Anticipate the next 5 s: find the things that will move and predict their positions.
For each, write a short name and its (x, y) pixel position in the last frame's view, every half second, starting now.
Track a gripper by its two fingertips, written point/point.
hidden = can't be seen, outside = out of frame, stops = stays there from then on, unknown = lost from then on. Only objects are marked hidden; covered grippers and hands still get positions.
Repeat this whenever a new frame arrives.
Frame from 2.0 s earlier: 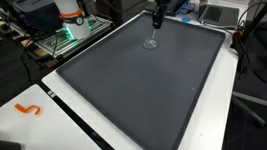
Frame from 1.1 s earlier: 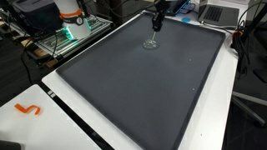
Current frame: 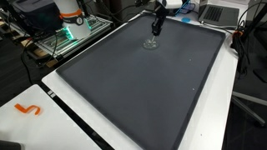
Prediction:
thin wooden stick: (154, 38) (154, 37) (155, 34) (158, 20) (158, 7) (158, 3) (159, 3) (163, 8) (166, 14) (164, 19) (165, 21)
gripper: (155, 35)/(156, 34) (155, 35)/(156, 34) (157, 32)/(158, 30) (159, 16)/(160, 15) outside outside outside outside (170, 10)/(170, 10) (168, 14)/(168, 14) (169, 16)/(169, 16)

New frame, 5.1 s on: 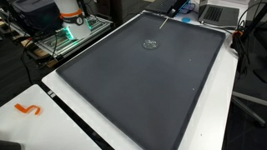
thin wooden stick: (165, 21) (166, 25) (166, 27) (168, 30) (173, 35) (172, 37) (168, 35) (164, 33) (159, 28) (155, 23) (155, 20)
gripper: (170, 17)/(169, 17) (170, 21)/(170, 21) (170, 23)/(170, 23) (172, 27)/(172, 26) (177, 32)/(177, 31) (178, 37)/(179, 36) (173, 34)/(173, 32) (166, 30)/(167, 29) (160, 25)/(160, 23) (155, 19)/(155, 17) (154, 17)/(154, 15)

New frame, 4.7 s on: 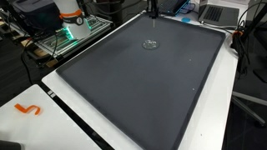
thin wooden stick: (154, 21) (155, 19) (156, 17) (156, 15) (155, 14) (155, 12) (155, 6) (157, 2) (159, 0) (158, 3) (157, 13)
gripper: (154, 18)/(154, 16) (155, 16)/(155, 14) (156, 12)/(156, 11) (156, 10)/(156, 9) (155, 10)/(155, 9) (156, 8)/(156, 7) (157, 1)/outside outside outside outside (159, 2)/(160, 1)

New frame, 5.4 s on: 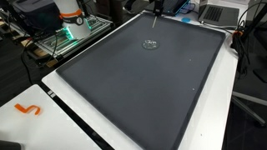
thin wooden stick: (155, 20) (154, 27) (151, 33) (151, 36) (151, 38) (151, 38) (151, 39) (152, 35) (156, 29) (159, 20) (162, 14)
gripper: (157, 16)/(157, 15) (156, 24)/(156, 23) (153, 30)/(154, 28) (154, 33)/(154, 32) (152, 35)/(153, 34) (152, 36)/(153, 35) (152, 36)/(153, 35) (153, 36)/(153, 34) (156, 29)/(157, 28) (161, 15)/(161, 13) (165, 8)/(165, 7)

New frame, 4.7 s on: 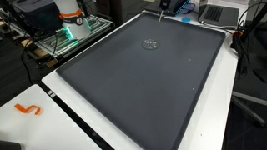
thin wooden stick: (161, 14) (163, 15) (164, 21) (164, 24) (164, 27) (164, 30) (164, 32) (164, 32) (165, 32) (166, 31) (167, 31)
gripper: (163, 10)/(164, 9) (165, 10)/(165, 9) (166, 17)/(166, 16) (168, 20)/(168, 20) (167, 23)/(167, 23) (167, 26)/(168, 26) (167, 27)/(168, 27) (168, 28)/(168, 28) (168, 27)/(169, 27) (170, 26)/(170, 26) (171, 27)/(172, 26)

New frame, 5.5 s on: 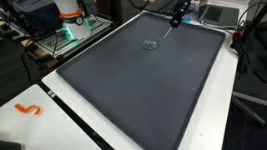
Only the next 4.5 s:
thin wooden stick: (169, 31) (169, 32) (167, 34) (162, 36) (157, 39) (152, 39) (150, 40) (149, 41) stops
gripper: (173, 27)/(173, 26) (172, 29)/(173, 28) (170, 33)/(171, 30) (164, 35)/(165, 33) (157, 35)/(158, 32) (153, 33)/(154, 30) (152, 34)/(153, 31) (153, 37)/(153, 34) (153, 39)/(153, 37) (152, 40)/(153, 38)

